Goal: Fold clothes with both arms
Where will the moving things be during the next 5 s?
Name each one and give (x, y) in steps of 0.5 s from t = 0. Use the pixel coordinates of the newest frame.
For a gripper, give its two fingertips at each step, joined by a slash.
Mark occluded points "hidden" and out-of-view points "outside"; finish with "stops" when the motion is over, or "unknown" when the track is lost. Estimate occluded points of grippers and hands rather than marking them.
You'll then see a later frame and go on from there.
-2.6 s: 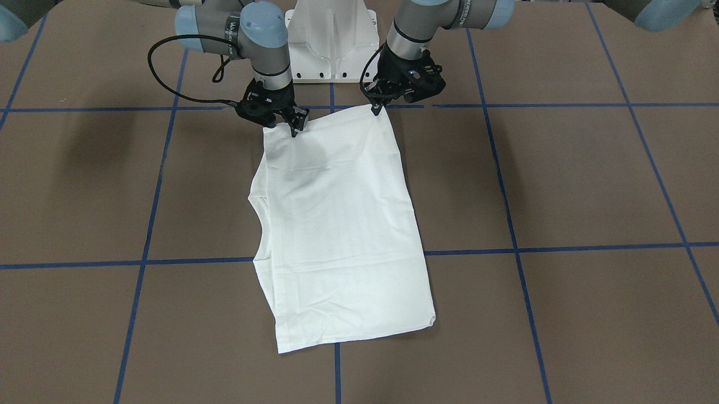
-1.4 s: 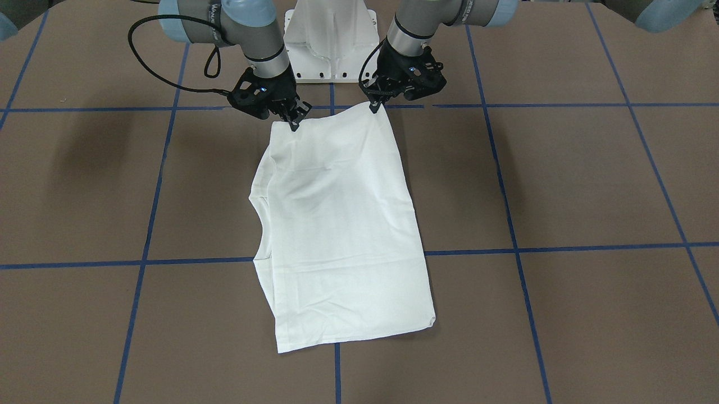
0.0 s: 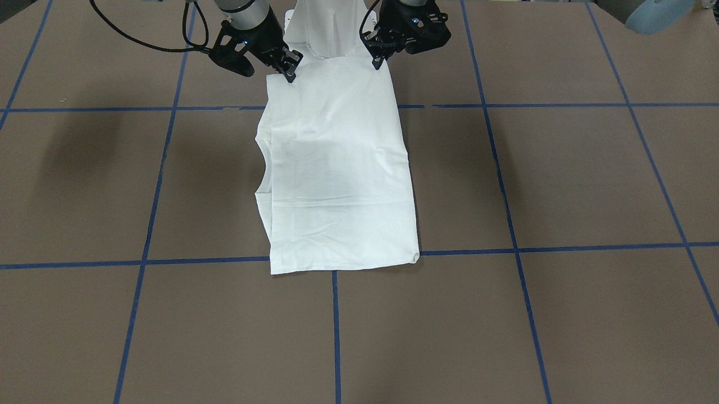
white shirt: (336, 169) (338, 184) (339, 199) (339, 213) stops
robot's left gripper: (377, 67)/(375, 68) (386, 98)/(384, 99) (393, 136)/(391, 136) (400, 170)/(398, 170) (407, 204)/(405, 205) (406, 216)/(404, 217) (405, 214)/(401, 217) (437, 218)/(409, 233) (466, 221)/(431, 238) (506, 225)/(470, 240) (568, 220)/(526, 227)
robot's right gripper: (292, 79)/(289, 78) (293, 111)/(291, 110) (292, 158)/(289, 157) (299, 194)/(296, 193) (296, 209)/(293, 207) (293, 213)/(290, 212) (298, 213)/(294, 211) (302, 222)/(276, 207) (337, 198)/(298, 190) (347, 208)/(305, 208) (279, 244)/(232, 249)

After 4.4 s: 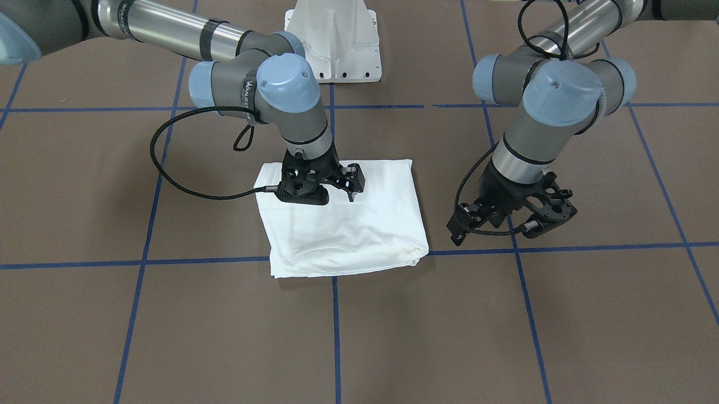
robot's left gripper: (497, 226)/(461, 242) (542, 223)/(502, 231) (672, 212)/(624, 212) outside outside outside outside outside stops
robot's right gripper: (350, 202)/(310, 200) (311, 233)/(266, 236) (161, 258)/(108, 269) (13, 228)/outside outside outside outside outside outside outside outside

